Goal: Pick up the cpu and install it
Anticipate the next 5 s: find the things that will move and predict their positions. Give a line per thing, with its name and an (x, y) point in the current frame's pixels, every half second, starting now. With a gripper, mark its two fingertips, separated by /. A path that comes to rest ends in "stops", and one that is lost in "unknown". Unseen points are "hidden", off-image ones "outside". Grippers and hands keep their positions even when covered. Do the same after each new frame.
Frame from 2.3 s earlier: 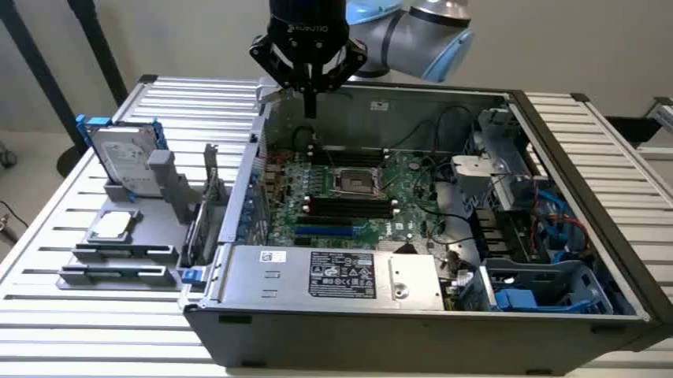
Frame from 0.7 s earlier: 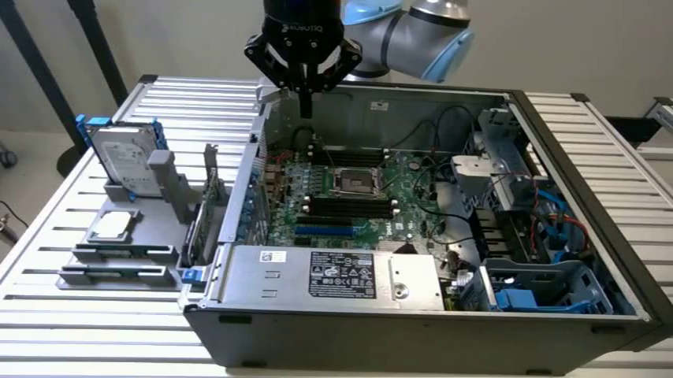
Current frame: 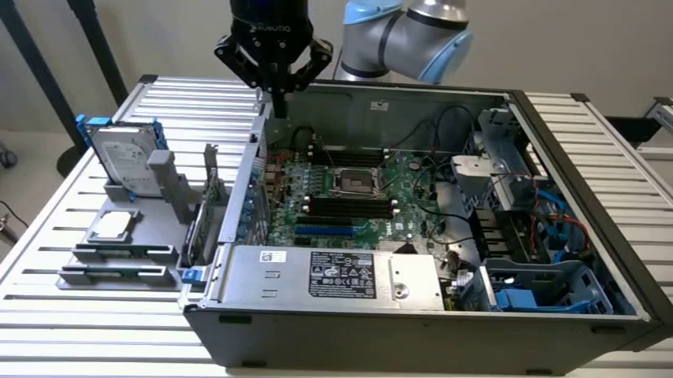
gripper: (284, 116)/(284, 116) (266, 117)/(266, 117) (249, 119)/(248, 119) (231, 122)/(231, 122) (214, 125)/(213, 125) (197, 127)/(196, 127) (179, 129)/(179, 129) (161, 131)/(161, 131) (143, 132)/(143, 132) (126, 134)/(125, 134) (110, 135)/(110, 135)

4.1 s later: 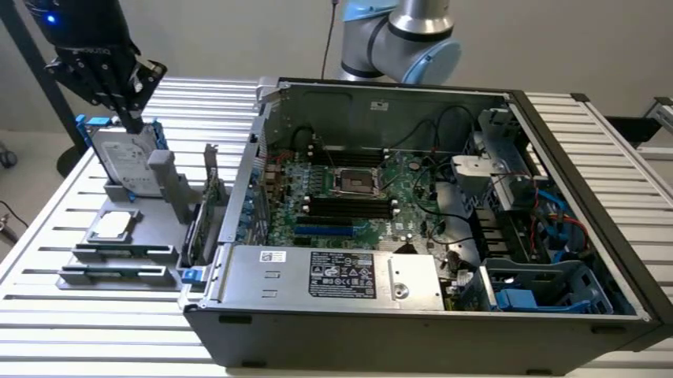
gripper: (140, 132)/(139, 132) (122, 134)/(122, 134) (108, 135)/(107, 135) (100, 137)/(100, 137) (96, 139)/(95, 139) (92, 140)/(91, 140) (87, 142)/(86, 141) (81, 142)/(80, 142) stops

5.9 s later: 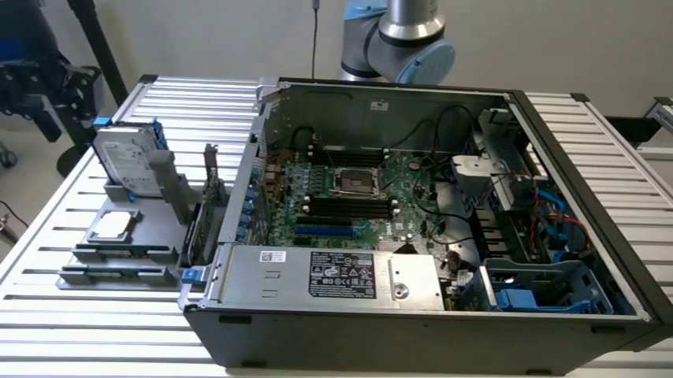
gripper: (92, 142)/(62, 141) (100, 143)/(56, 142) (105, 148)/(62, 147) (109, 153)/(67, 153) (113, 158)/(71, 158) (115, 163)/(73, 164) (117, 170)/(75, 171) (118, 176)/(76, 178) (119, 182)/(78, 184) (120, 189)/(79, 191) (121, 196)/(80, 198)

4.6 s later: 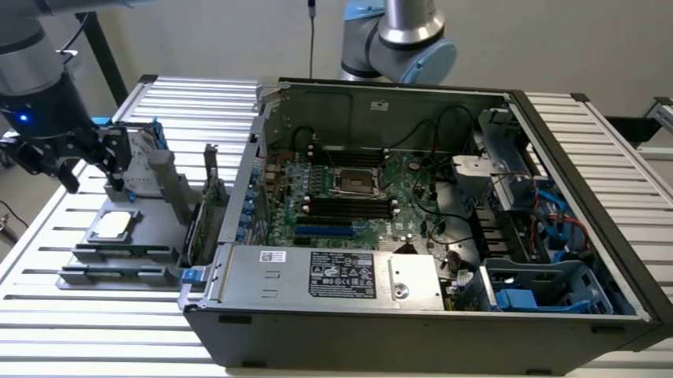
gripper: (120, 191)/(79, 193) (121, 198)/(80, 200) (121, 205)/(80, 207) (123, 210)/(83, 212) (125, 214)/(86, 215) (127, 217)/(88, 218) (129, 220)/(91, 222) stops

